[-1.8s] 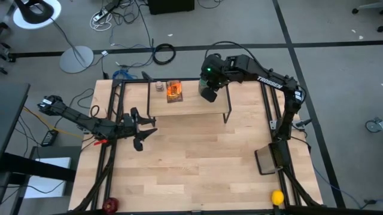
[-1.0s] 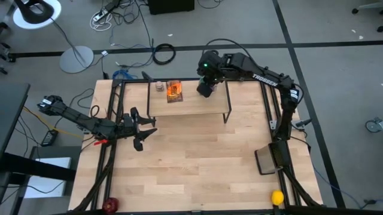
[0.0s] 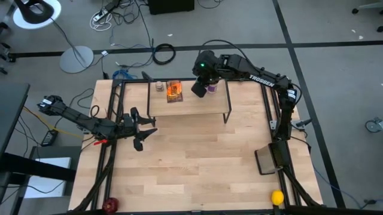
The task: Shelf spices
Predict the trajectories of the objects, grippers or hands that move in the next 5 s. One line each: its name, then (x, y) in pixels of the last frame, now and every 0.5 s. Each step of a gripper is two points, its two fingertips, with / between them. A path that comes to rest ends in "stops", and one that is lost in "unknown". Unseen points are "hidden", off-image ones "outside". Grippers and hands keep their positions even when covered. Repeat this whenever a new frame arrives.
robot's left gripper: (156, 121)/(157, 129) (156, 121)/(157, 129) (156, 121)/(157, 129) (156, 121)/(157, 129) (156, 121)/(157, 129) (155, 119)/(157, 127) (154, 102)/(157, 111) (185, 93)/(188, 102) (183, 67)/(188, 73) (184, 63)/(188, 68) (191, 62)/(194, 67)
robot's right gripper: (198, 81)/(198, 81) (199, 81)/(199, 81) (200, 80)/(200, 80) (194, 79)/(194, 79) (191, 78)/(191, 78) (192, 74)/(192, 74) (198, 63)/(198, 63) (207, 79)/(207, 79) (202, 114)/(202, 114) (191, 140)/(191, 140) (194, 138)/(194, 138)

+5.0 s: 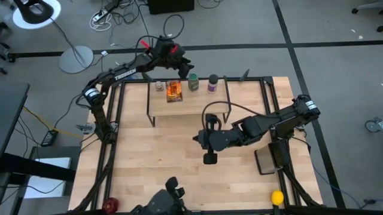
robot's left gripper: (191, 62)/(194, 67) (194, 66)/(196, 71) (195, 69)/(197, 72) (195, 66)/(197, 70) (189, 56)/(191, 60) (185, 68)/(187, 73) (186, 73)/(189, 77) stops
robot's right gripper: (194, 138)/(194, 138) (195, 138)/(195, 138) (195, 138)/(195, 138) (194, 122)/(194, 122) (198, 97)/(198, 97) (191, 82)/(191, 82) (200, 74)/(200, 74) (201, 70)/(201, 70) (200, 69)/(200, 69) (198, 73)/(198, 73) (196, 77)/(196, 77)

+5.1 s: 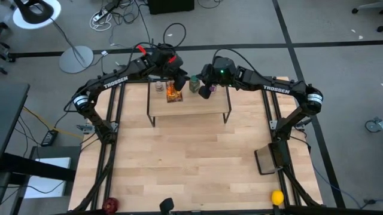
robot's left gripper: (187, 74)/(190, 78) (187, 73)/(189, 78) (186, 73)/(189, 78) (186, 72)/(189, 77) (186, 73)/(189, 78) (186, 73)/(189, 78) (189, 72)/(192, 77) (189, 71)/(192, 75) (196, 72)/(198, 77) (201, 77)/(202, 83) (200, 78)/(202, 84)
robot's right gripper: (197, 77)/(197, 77) (193, 77)/(193, 77) (193, 79)/(193, 79) (193, 80)/(193, 80) (193, 78)/(193, 78) (194, 71)/(194, 71) (200, 68)/(200, 68) (213, 69)/(213, 69) (219, 75)/(219, 75) stops

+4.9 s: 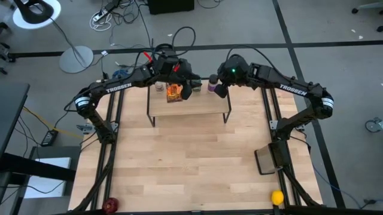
robot's left gripper: (200, 78)/(201, 84) (200, 79)/(202, 85) (200, 79)/(202, 85) (200, 79)/(202, 85) (200, 78)/(202, 84) (161, 58)/(163, 66) (106, 80)/(109, 88) (139, 106)/(139, 112) (152, 107)/(153, 112) (144, 102)/(144, 106) (133, 101)/(134, 104)
robot's right gripper: (218, 76)/(218, 76) (218, 77)/(218, 77) (217, 77)/(217, 77) (217, 76)/(217, 76) (215, 74)/(215, 74) (228, 72)/(228, 72) (245, 91)/(245, 91) (222, 129)/(222, 129) (213, 134)/(213, 134) (219, 124)/(219, 124) (235, 119)/(235, 119)

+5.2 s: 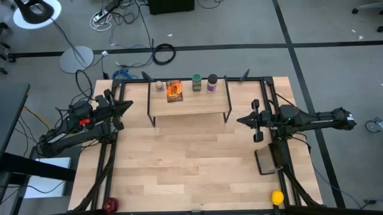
robot's left gripper: (133, 101)/(134, 102) (139, 102)/(139, 102) (149, 111)/(149, 111) (149, 114)/(149, 114) (150, 116)/(150, 116) (149, 113)/(149, 113) (148, 124)/(148, 124) (150, 123)/(150, 123) (154, 122)/(154, 122) (153, 119)/(153, 119) (153, 116)/(153, 116)

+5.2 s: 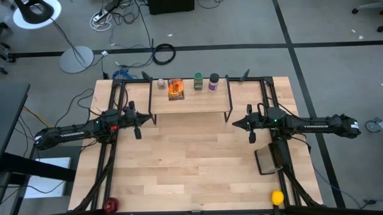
robot's left gripper: (153, 116)/(153, 116) (149, 109)/(149, 109) (144, 101)/(144, 101) (152, 116)/(152, 116) (153, 117)/(153, 117) (153, 118)/(153, 118) (153, 116)/(153, 116) (150, 115)/(150, 115) (150, 115)/(150, 115) (148, 112)/(149, 113) (148, 112)/(148, 112)

